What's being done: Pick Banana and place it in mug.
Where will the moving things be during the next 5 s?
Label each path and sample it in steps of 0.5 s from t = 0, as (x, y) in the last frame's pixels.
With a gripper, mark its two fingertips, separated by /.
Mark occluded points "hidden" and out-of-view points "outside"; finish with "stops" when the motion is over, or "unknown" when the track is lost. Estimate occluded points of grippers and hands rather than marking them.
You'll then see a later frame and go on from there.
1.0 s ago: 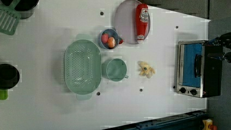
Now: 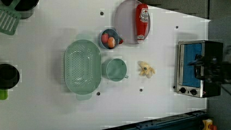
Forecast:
peeled yellow toy banana: (146, 70) (146, 70) (146, 70) (145, 67) (148, 65) (168, 65) (194, 63) (148, 76) (121, 78) (117, 69) (115, 70)
black robot gripper: (188, 64)/(197, 77) (163, 65)/(174, 73) (147, 66)/(158, 72) (142, 65)/(149, 68) (145, 66)/(151, 68) (164, 65)/(168, 67) (189, 63)/(193, 65) (143, 76)/(148, 78) (119, 77)/(126, 82) (121, 68)/(133, 79) (143, 66)/(155, 79)

